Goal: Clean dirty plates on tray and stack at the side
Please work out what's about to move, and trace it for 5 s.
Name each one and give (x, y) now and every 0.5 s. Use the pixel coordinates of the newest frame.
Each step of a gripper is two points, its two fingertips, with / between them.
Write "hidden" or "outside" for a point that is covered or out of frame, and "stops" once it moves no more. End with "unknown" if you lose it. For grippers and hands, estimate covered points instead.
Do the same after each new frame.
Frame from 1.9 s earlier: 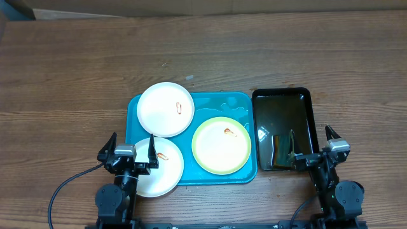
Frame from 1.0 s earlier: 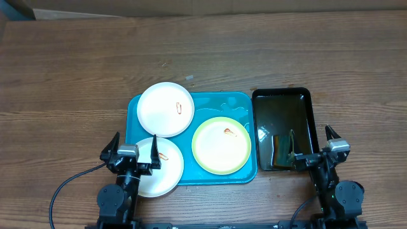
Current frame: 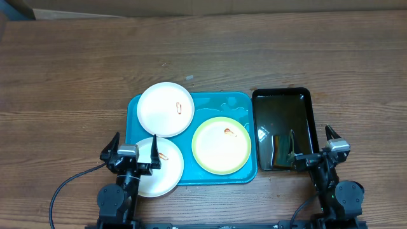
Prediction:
robot's left gripper: (119, 133)/(154, 136) (120, 133)/(154, 136) (125, 135)/(158, 138) (122, 129)/(158, 127) (169, 138)/(180, 137) (178, 140)/(194, 140) (186, 151)/(199, 150) (185, 151)/(195, 151) (189, 147)/(195, 147) (191, 148)/(192, 148) (191, 133)/(191, 133)
robot's right gripper: (292, 131)/(325, 127) (292, 131)/(325, 127) (292, 131)/(325, 127) (292, 131)/(325, 127) (288, 132)/(317, 128) (297, 123)/(327, 129) (289, 117)/(316, 126) (285, 116)/(311, 124) stops

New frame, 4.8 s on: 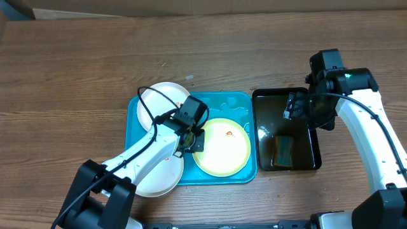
yellow plate: (221, 148) (220, 142) stops
robot's left gripper: (192, 143)/(192, 143) (184, 134)/(196, 137) (188, 145)/(195, 145) (186, 145)/(196, 145) stops
robot's right gripper: (286, 116)/(312, 124) (285, 116)/(312, 124) (285, 120)/(312, 128) (281, 129)/(305, 137) (272, 141)/(293, 146) (272, 134)/(294, 140) (277, 139)/(286, 141) (279, 149)/(291, 153) (276, 155)/(291, 158) (273, 142)/(287, 145) (273, 141)/(293, 145)

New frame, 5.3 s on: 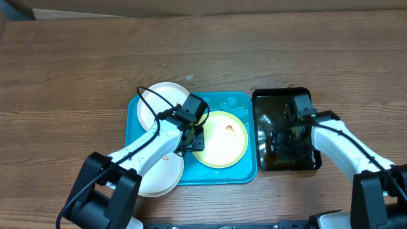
green and yellow sponge: (284, 148) (284, 145) (285, 134) (287, 137) (286, 139) (256, 119) (233, 128) (229, 131) (227, 130) (229, 128) (226, 131)
robot's left gripper: (184, 145)/(198, 144) (189, 145)/(194, 144) (191, 145)/(192, 145) (188, 143)/(188, 143) (184, 142)/(184, 142) stops
robot's right gripper: (274, 147)/(293, 151) (285, 149)/(286, 149) (286, 134)/(286, 134) (289, 136)/(289, 137) (286, 139)/(286, 139) (256, 120)/(256, 120) (232, 130)/(232, 130) (228, 130)/(237, 126) (229, 127)/(229, 127) (233, 128)/(233, 128) (226, 132)/(226, 132)

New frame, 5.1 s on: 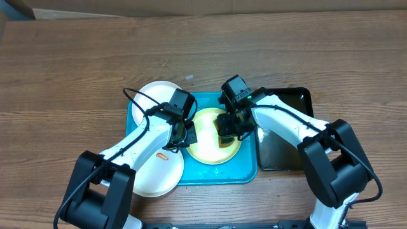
yellow plate: (214, 136) (214, 136) (215, 136) (216, 136) (216, 137) (217, 137) (218, 137) (219, 138) (219, 137) (217, 118) (241, 100)
green and yellow sponge: (225, 132) (219, 130) (274, 124) (280, 128) (280, 129) (280, 130) (283, 129) stops
robot's left gripper: (185, 142)/(185, 142) (186, 142)/(186, 142) (186, 142)/(186, 142) (185, 142)/(188, 142) (188, 143)/(196, 142) (188, 143)/(196, 142) (188, 143)/(196, 142) (188, 144)/(196, 143) (193, 141)/(193, 141) (188, 110)/(188, 110) (220, 91)/(220, 91)
robot's right gripper: (224, 134)/(224, 134) (220, 132)/(220, 132) (275, 122)/(275, 122) (272, 130)/(291, 134) (271, 120)/(290, 123) (275, 130)/(300, 137) (280, 133)/(302, 138) (286, 90)/(315, 100) (325, 87)/(352, 104) stops

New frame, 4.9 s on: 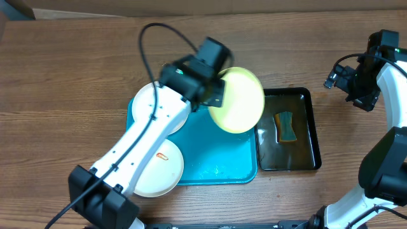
yellow plate: (236, 100) (262, 101) (250, 126) (262, 137) (262, 137) (262, 137) (263, 138) (256, 129) (203, 93) (107, 101) (89, 111)
robot's left gripper: (211, 92)/(211, 92) (250, 94)/(250, 94) (271, 88)/(271, 88) (225, 94)/(242, 101) (209, 117)/(231, 116) (222, 130)/(239, 130) (228, 133)/(242, 135) (233, 135)/(233, 135) (159, 85)/(159, 85) (71, 119)/(72, 119) (84, 124)/(96, 108)

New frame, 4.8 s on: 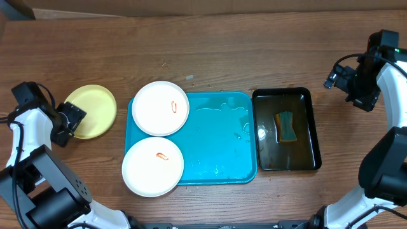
white plate with sauce smear: (160, 108) (160, 108) (160, 108) (169, 104) (187, 113) (211, 124) (217, 127) stops
green and yellow sponge: (286, 127) (286, 127) (286, 127) (286, 127) (286, 127) (286, 127) (286, 127) (286, 128) (285, 128) (287, 122) (287, 118)
robot's left gripper: (71, 135)/(84, 115) (115, 99)/(130, 90) (126, 108)/(143, 103) (144, 110)/(144, 110) (161, 121)/(161, 121) (185, 126)/(189, 125) (188, 127)/(200, 126) (188, 126)/(201, 125) (187, 126)/(199, 125) (186, 122)/(196, 122) (185, 116)/(194, 116)
robot's right gripper: (326, 87)/(353, 104) (326, 87)/(353, 104) (326, 87)/(353, 104) (326, 87)/(353, 104) (326, 87)/(353, 104) (325, 85)/(352, 102) (297, 107)/(318, 118) (276, 117)/(301, 121) (274, 123)/(293, 126) (288, 122)/(288, 122) (290, 116)/(290, 116)

